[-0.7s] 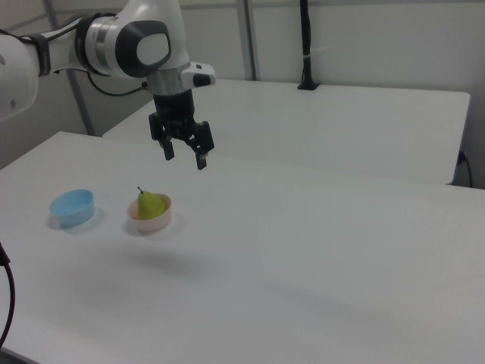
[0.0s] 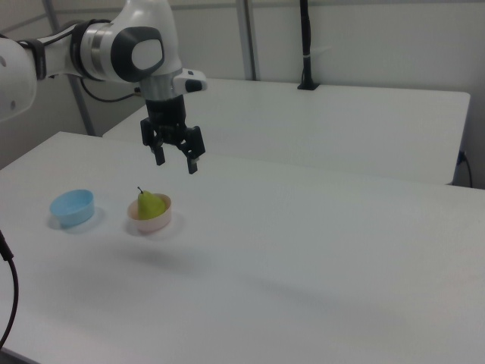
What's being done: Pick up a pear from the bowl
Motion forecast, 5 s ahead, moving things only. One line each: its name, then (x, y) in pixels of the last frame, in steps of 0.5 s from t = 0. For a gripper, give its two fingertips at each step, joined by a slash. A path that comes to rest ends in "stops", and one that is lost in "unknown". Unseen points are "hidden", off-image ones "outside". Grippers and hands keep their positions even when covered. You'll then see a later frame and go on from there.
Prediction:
green pear: (151, 208) (151, 208) (152, 208) (153, 208) (154, 198) (154, 187) (181, 194) (209, 202) (222, 218) (224, 224) (224, 224)
gripper: (193, 172)/(164, 164) (168, 173)/(139, 169) (160, 199)/(132, 196) (170, 207)/(143, 207) (165, 208)/(146, 209) (162, 190)/(144, 190) (196, 174)/(177, 173) (226, 196)/(206, 194) (232, 222)/(212, 219) (236, 211)/(207, 208) (211, 171)/(182, 167)

